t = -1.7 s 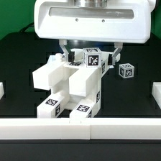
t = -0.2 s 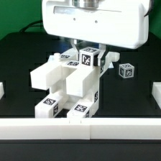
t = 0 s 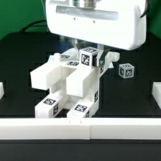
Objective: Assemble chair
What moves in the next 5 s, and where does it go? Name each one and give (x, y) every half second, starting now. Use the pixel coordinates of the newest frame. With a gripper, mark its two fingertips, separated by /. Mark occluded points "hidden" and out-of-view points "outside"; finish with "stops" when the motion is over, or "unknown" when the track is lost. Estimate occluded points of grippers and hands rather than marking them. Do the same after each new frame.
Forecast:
white chair assembly: (75, 80) (76, 80) (77, 80) (77, 80) (77, 80) (77, 80) (77, 80) (74, 79) (75, 79) (77, 78) (79, 78)
gripper: (85, 62)/(96, 65) (88, 61)/(96, 65) (91, 61)/(94, 66) (87, 60)/(97, 68) (82, 60)/(103, 68) (75, 61)/(107, 66) (72, 63)/(106, 64) (77, 64)/(99, 64) (80, 63)/(94, 64) (81, 63)/(93, 65) (82, 62)/(94, 66)

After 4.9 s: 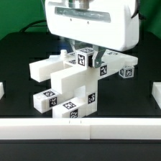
gripper: (83, 62)/(93, 66) (77, 61)/(100, 68) (88, 42)/(115, 45) (92, 41)/(120, 43) (107, 33)/(136, 33) (122, 28)/(151, 27) (130, 27)/(158, 26) (129, 34)/(156, 34) (125, 41)/(150, 41) (121, 51)/(147, 52) (116, 62)/(140, 63)

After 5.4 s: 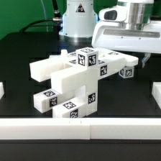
white cube nut with markers: (127, 71) (127, 71) (127, 71) (127, 69) (129, 42) (110, 28) (88, 29) (69, 37) (66, 39) (64, 42) (66, 44)
gripper: (116, 65)/(139, 67) (114, 69)/(137, 71) (120, 70)/(131, 71) (120, 70)/(131, 71) (126, 48)/(137, 48) (103, 24)/(115, 23) (91, 27)/(103, 26) (60, 38)/(73, 37) (58, 39)/(71, 38) (54, 42)/(68, 41) (56, 44)/(69, 43)

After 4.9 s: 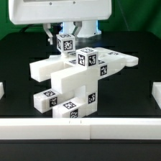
white chair assembly: (79, 78) (79, 78) (78, 78) (78, 78) (77, 78) (76, 77) (75, 78) (73, 78) (72, 77) stops
white cube nut with markers: (87, 57) (87, 57) (86, 57) (85, 57) (84, 57) (83, 57) (82, 57) (80, 57) (78, 57) stops
white cube nut with markers: (66, 44) (65, 44) (64, 46) (63, 46) (62, 47) (62, 48) (59, 48) (58, 48) stops
gripper: (56, 44)/(69, 43) (55, 44)/(68, 43) (54, 46)/(67, 45) (54, 48)/(67, 47) (53, 48)/(66, 47) (53, 48)/(66, 47) (54, 47)/(67, 48) (56, 47)/(67, 49) (59, 47)/(68, 50) (55, 45)/(73, 51) (50, 46)/(77, 49)

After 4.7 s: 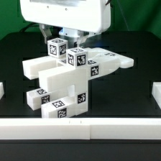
white cube nut with markers: (58, 48) (58, 48) (58, 48) (58, 48) (59, 48) (57, 48) (56, 48) stops
gripper: (52, 45)/(76, 50) (48, 46)/(77, 49) (43, 48)/(73, 47) (42, 50)/(68, 46) (49, 49)/(61, 47) (49, 48)/(62, 48) (49, 48)/(63, 48) (51, 48)/(63, 49) (53, 47)/(63, 50) (48, 46)/(71, 50) (45, 46)/(74, 49)

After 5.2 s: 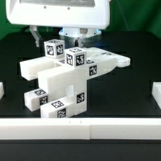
white cube nut with markers: (75, 57) (75, 57) (75, 57) (75, 57) (75, 57) (73, 57) stops
gripper: (44, 47)/(74, 49) (43, 49)/(73, 48) (39, 51)/(65, 47) (46, 50)/(58, 48) (46, 49)/(59, 48) (47, 48)/(60, 49) (49, 48)/(61, 50) (43, 48)/(68, 51) (39, 49)/(70, 49) (37, 50)/(66, 48) (41, 51)/(62, 48)

